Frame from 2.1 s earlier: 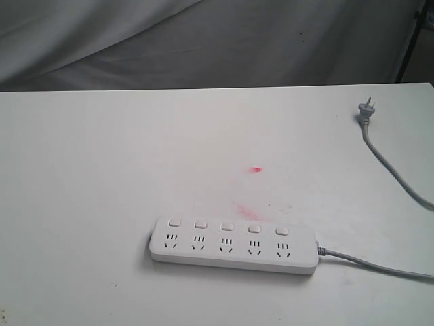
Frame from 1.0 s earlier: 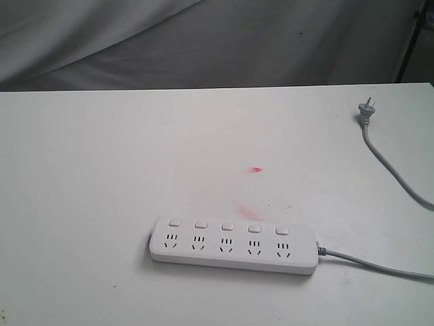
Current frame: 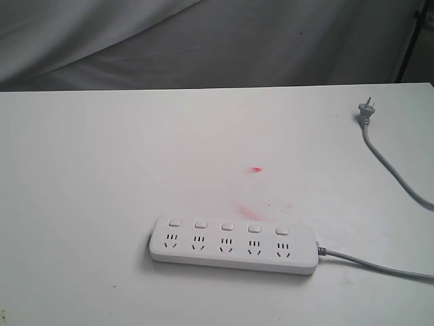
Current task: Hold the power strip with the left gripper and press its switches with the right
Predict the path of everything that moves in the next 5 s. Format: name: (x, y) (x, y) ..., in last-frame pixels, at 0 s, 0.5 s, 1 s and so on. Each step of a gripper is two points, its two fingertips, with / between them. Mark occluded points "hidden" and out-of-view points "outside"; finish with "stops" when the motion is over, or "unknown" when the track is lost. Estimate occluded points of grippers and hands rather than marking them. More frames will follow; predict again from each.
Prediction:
robot's left gripper: outside outside outside (55, 191)/(53, 239) (88, 190)/(88, 237) (115, 187)/(112, 233) (130, 200)/(125, 240) (163, 210)/(153, 256) (165, 223)/(157, 267) (172, 217)/(164, 261) (173, 217)/(165, 260)

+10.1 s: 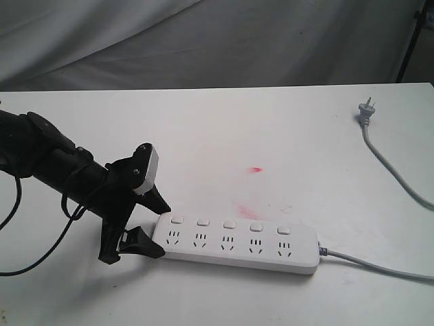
robot's right gripper: outside (299, 16)/(299, 16) (266, 60)/(278, 39) (257, 77)/(287, 23) (253, 75)/(289, 26) (242, 89)/(269, 29) (196, 145)/(212, 85) (176, 203)/(190, 145) (170, 194)/(187, 138) (169, 200)/(186, 143) (176, 205)/(192, 152)

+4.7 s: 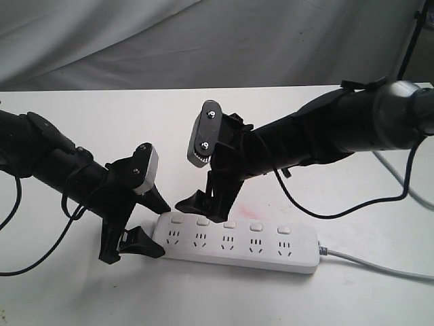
robot's right gripper: (173, 207)/(189, 152) (176, 203)/(193, 152) (166, 213)/(182, 162) (169, 214)/(185, 163) (169, 215)/(184, 163) (169, 215)/(184, 163) (173, 221)/(185, 168) (170, 221)/(182, 167) (165, 213)/(177, 157) (174, 210)/(186, 156) (186, 217)/(197, 163)

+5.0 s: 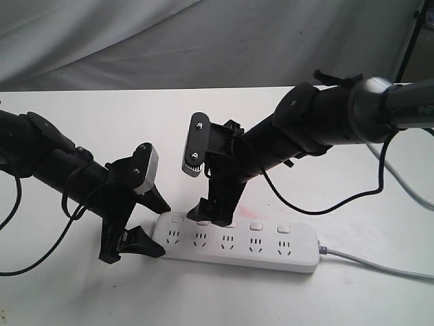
robot's right gripper: (186, 217)/(197, 163) (190, 214)/(200, 161) (192, 216)/(202, 163) (193, 219)/(203, 166) (196, 220)/(208, 168) (200, 227)/(208, 174) (199, 226)/(208, 173) (193, 220)/(201, 164) (219, 223)/(226, 170) stops

